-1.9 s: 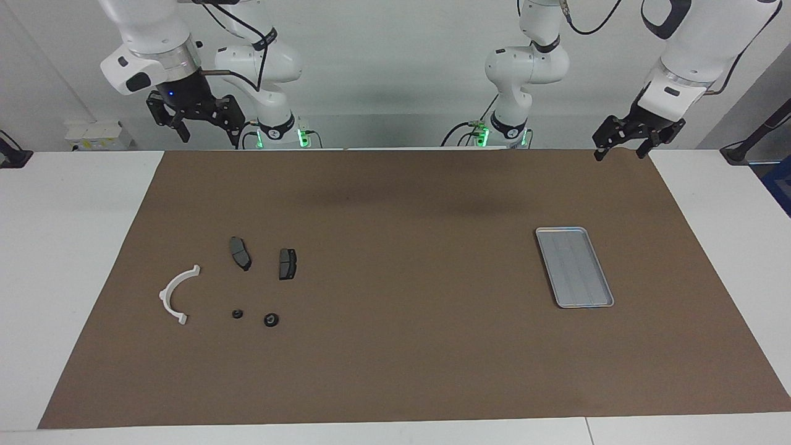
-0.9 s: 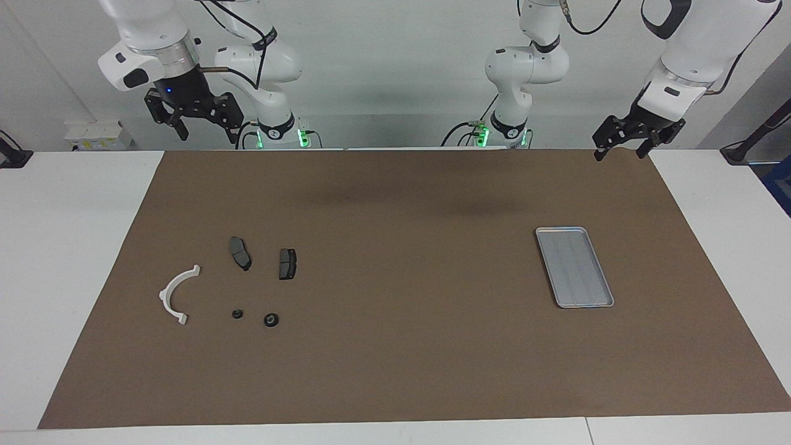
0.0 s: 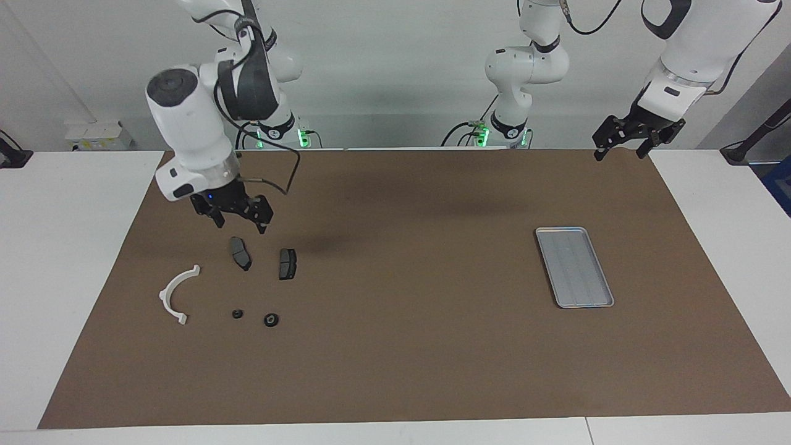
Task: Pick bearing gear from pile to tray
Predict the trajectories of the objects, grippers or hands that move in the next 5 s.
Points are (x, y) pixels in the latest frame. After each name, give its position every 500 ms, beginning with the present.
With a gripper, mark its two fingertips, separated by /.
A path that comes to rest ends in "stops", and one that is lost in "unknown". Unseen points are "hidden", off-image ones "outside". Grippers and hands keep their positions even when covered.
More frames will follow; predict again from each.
larger black bearing gear: (271, 320) (271, 320) (271, 320) (270, 313) (269, 305) (268, 296) (344, 231) (414, 215) (427, 237) (424, 250) (424, 250)
robot's left gripper: (600, 157)/(640, 154) (600, 157)/(640, 154) (599, 157)/(638, 155) (594, 157)/(634, 155) (596, 159)/(636, 157) (593, 160)/(632, 157) (591, 162)/(631, 160) (595, 172)/(634, 170) (591, 179)/(630, 176) (587, 186)/(624, 182) (571, 187)/(607, 182)
robot's right gripper: (223, 226)/(262, 231) (242, 287)/(274, 298) (251, 306)/(280, 321) (256, 311)/(277, 323) (265, 315)/(275, 321) (259, 291)/(272, 297) (329, 224)/(342, 230) (413, 209)/(424, 215) (423, 237)/(432, 243) (421, 248)/(430, 254) (391, 240)/(416, 261)

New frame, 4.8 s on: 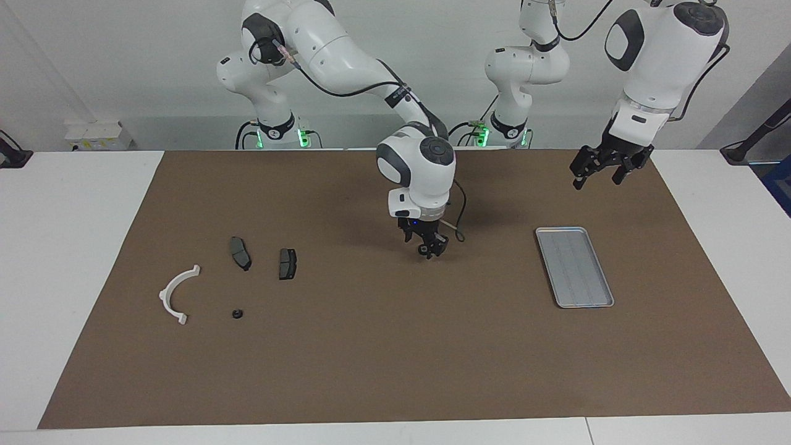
larger black bearing gear: (424, 250) (424, 250) (424, 250) (424, 250) (424, 250) (424, 250) (424, 250) (443, 248) (508, 240) (573, 232) (605, 232)
smaller black bearing gear: (237, 314) (237, 314) (237, 314) (237, 314) (237, 314) (237, 314) (237, 313) (252, 301) (302, 267) (352, 234) (399, 217)
robot's left gripper: (580, 187)/(616, 181) (504, 199)/(539, 189) (430, 240)/(462, 231) (410, 246)/(441, 237) (410, 247)/(439, 239) (407, 248)/(437, 241) (405, 251)/(434, 244) (411, 253)/(434, 248) (423, 253)/(434, 250) (563, 219)/(577, 217) (596, 238)/(610, 239)
robot's right gripper: (409, 243)/(428, 258) (319, 240)/(350, 261) (222, 280)/(254, 294) (219, 300)/(249, 314) (222, 304)/(249, 317) (228, 306)/(249, 316) (236, 310)/(244, 314) (228, 300)/(236, 303) (226, 261)/(235, 264) (309, 224)/(317, 228) (407, 210)/(414, 215)

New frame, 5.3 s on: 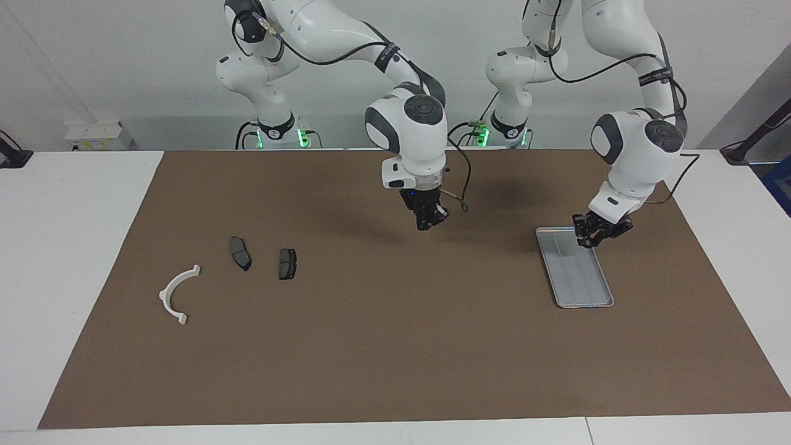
larger black bearing gear: (586, 241) (571, 250) stops
smaller black bearing gear: (423, 226) (432, 250) (431, 253) (431, 253) (431, 253) (431, 253) (431, 253) (431, 253) (431, 253) (431, 254) (502, 247)
robot's left gripper: (582, 244)/(595, 244) (568, 252)/(580, 252) (560, 253)/(578, 253) (559, 236)/(596, 233) (437, 228)/(471, 220) (417, 250)/(448, 243) (419, 260)/(450, 253) (421, 261)/(446, 255) (421, 260)/(446, 254) (429, 260)/(439, 258) (486, 253)/(494, 251)
robot's right gripper: (421, 224)/(428, 228) (433, 250)/(438, 254) (427, 249)/(439, 258) (392, 247)/(413, 272) (303, 249)/(337, 264) (214, 259)/(257, 257) (190, 233)/(235, 230) (177, 162)/(225, 160) (178, 163)/(225, 162) stops

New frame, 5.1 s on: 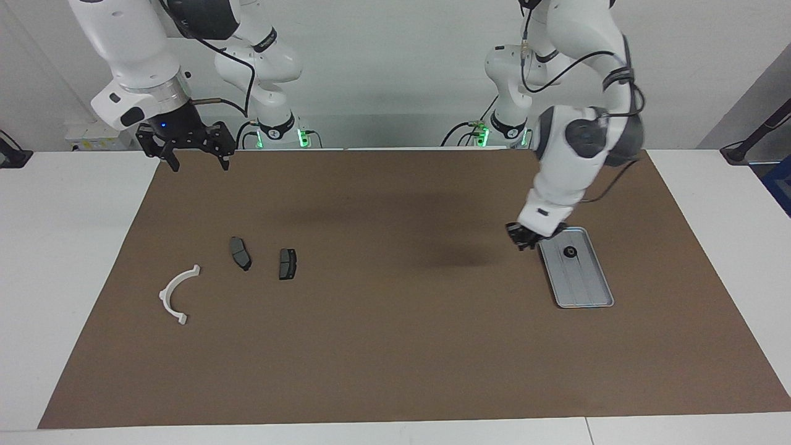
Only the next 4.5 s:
smaller black bearing gear: (520, 245) (586, 258) (575, 274) stops
robot's left gripper: (524, 249)/(533, 247) (585, 268)/(594, 267) (574, 280)/(582, 279) (572, 279)/(580, 279) (571, 274)/(603, 273) (626, 206)/(663, 199) (601, 155)/(641, 150) (587, 160)/(628, 156) (571, 161)/(613, 159) (576, 160)/(618, 159)

